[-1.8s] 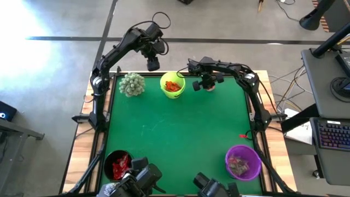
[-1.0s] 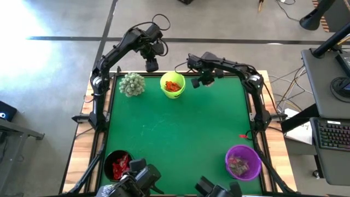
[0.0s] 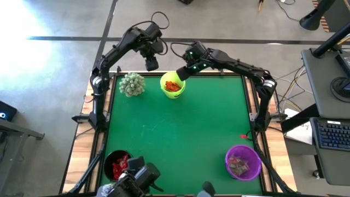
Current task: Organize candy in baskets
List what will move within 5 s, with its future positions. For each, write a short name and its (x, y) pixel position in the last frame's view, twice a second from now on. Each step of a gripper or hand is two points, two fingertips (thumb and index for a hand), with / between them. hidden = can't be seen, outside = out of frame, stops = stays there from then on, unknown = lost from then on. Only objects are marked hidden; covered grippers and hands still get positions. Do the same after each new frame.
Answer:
robot's left gripper: (152, 57)/(153, 61) (153, 54)/(154, 59) (151, 57)/(153, 62) (154, 65)/(154, 69) (139, 83)/(135, 88) (122, 98)/(116, 103) (119, 108)/(113, 112) (124, 111)/(118, 115) stops
robot's right gripper: (181, 73)/(181, 73) (176, 81)/(176, 81) (177, 80)/(179, 78) (192, 77)/(194, 74) (211, 84)/(212, 81) (229, 90)/(229, 87) (249, 108)/(247, 104) (239, 103)/(238, 100) (225, 101)/(226, 98) (221, 102)/(222, 100) (222, 101)/(223, 99)

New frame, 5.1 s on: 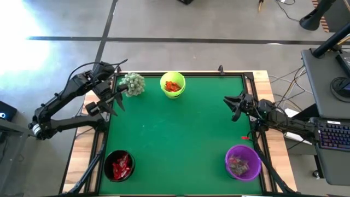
robot's left gripper: (124, 111)/(118, 115) (124, 111)/(118, 115) (131, 108)/(125, 112) (131, 109)/(125, 113) (125, 123)/(120, 127) (120, 129)/(117, 134) (127, 91)/(128, 96) (135, 98)/(136, 101) (132, 92)/(135, 95) stops

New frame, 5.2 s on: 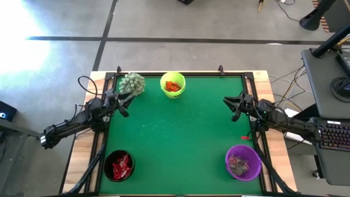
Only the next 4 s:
gloved hand on the right: outside outside outside outside (329, 169)/(331, 158) (324, 167)/(324, 156) (321, 169)/(318, 158) (317, 171)/(313, 159) (316, 172)/(310, 160)

